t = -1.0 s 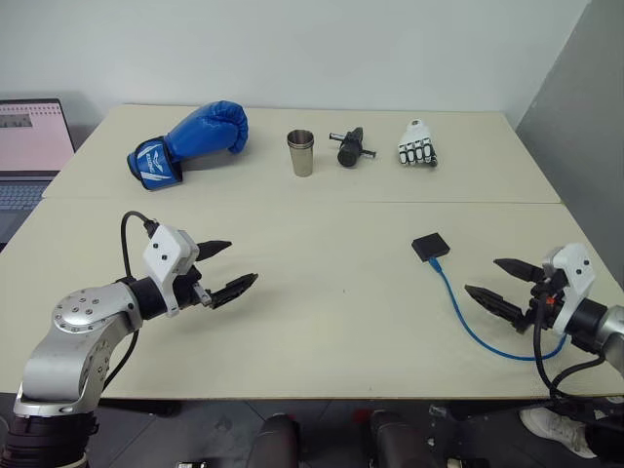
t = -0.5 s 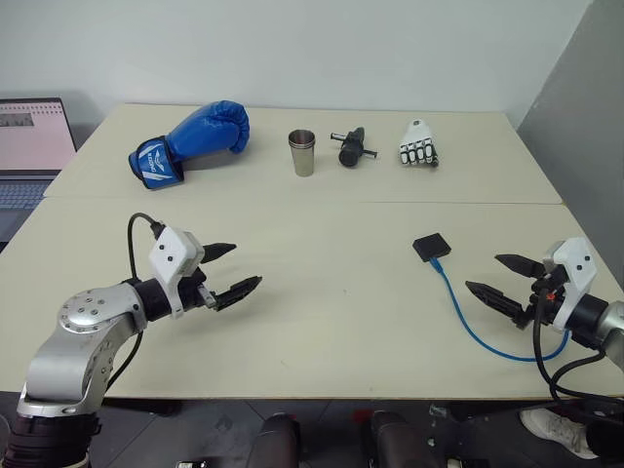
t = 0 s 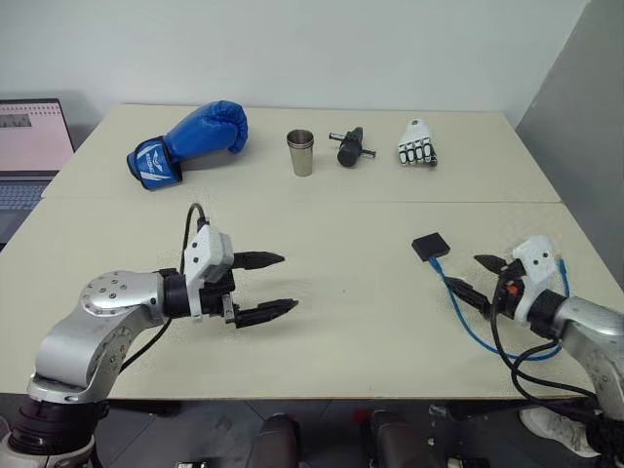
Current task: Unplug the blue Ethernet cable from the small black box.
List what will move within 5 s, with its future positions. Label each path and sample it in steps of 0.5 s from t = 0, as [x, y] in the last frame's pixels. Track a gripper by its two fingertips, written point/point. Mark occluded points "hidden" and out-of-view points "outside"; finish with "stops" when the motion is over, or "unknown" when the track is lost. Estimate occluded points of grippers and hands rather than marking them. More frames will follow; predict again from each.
small black box: [431, 247] [431, 247] [431, 247] [415, 240] [329, 237] [315, 239] [308, 243] [303, 247] [300, 251] [297, 256] [295, 255]
blue Ethernet cable: [506, 319] [506, 319] [506, 319] [503, 313] [460, 276] [449, 273] [444, 272] [440, 272] [438, 274] stops
left gripper: [285, 258]/[298, 302] [297, 265]/[305, 313] [305, 268]/[311, 317] [293, 262]/[301, 297] [294, 249]/[300, 265] [299, 248]/[305, 261] [302, 248]/[308, 257] [305, 248]/[311, 254] [304, 251]/[309, 258] [304, 254]/[306, 262] [302, 253]/[304, 262]
right gripper: [474, 256]/[444, 278] [458, 260]/[435, 273] [444, 260]/[431, 266] [434, 254]/[429, 260] [355, 237]/[357, 247] [341, 237]/[344, 248] [335, 239]/[338, 250] [331, 241]/[333, 252] [339, 238]/[337, 258] [347, 235]/[340, 264] [340, 236]/[332, 264]

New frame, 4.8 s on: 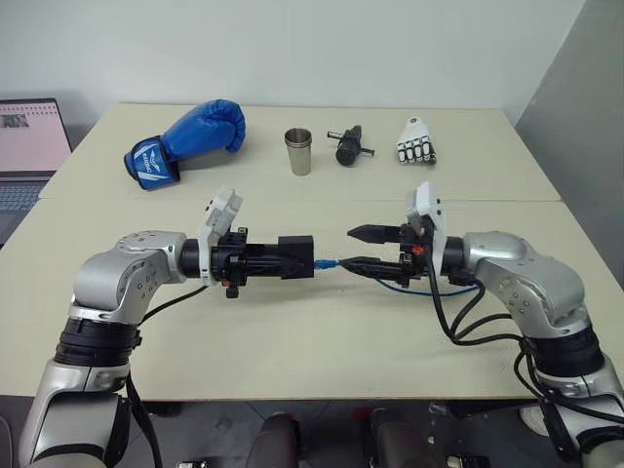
small black box: [295, 256] [293, 253] [292, 250] [292, 251] [292, 252] [288, 256] [280, 261] [279, 257] [263, 230] [226, 219] [209, 225]
blue Ethernet cable: [435, 278] [434, 276] [433, 275] [432, 277] [431, 279] [433, 283] [436, 288] [453, 263] [465, 256] [468, 258] [470, 258]
left gripper: [303, 254]/[305, 263] [301, 251]/[303, 259] [299, 248]/[301, 256] [300, 249]/[302, 258] [300, 250]/[302, 259] [295, 254]/[297, 263] [286, 259]/[288, 268] [286, 255]/[288, 263] [267, 229]/[271, 235] [225, 214]/[235, 220] [203, 220]/[220, 224]
right gripper: [347, 233]/[338, 262] [330, 241]/[323, 267] [315, 247]/[309, 270] [316, 251]/[311, 268] [317, 255]/[313, 266] [330, 256]/[327, 264] [350, 255]/[348, 262] [386, 211]/[383, 215] [375, 204]/[365, 228] [337, 212]/[323, 250] [325, 215]/[311, 254]

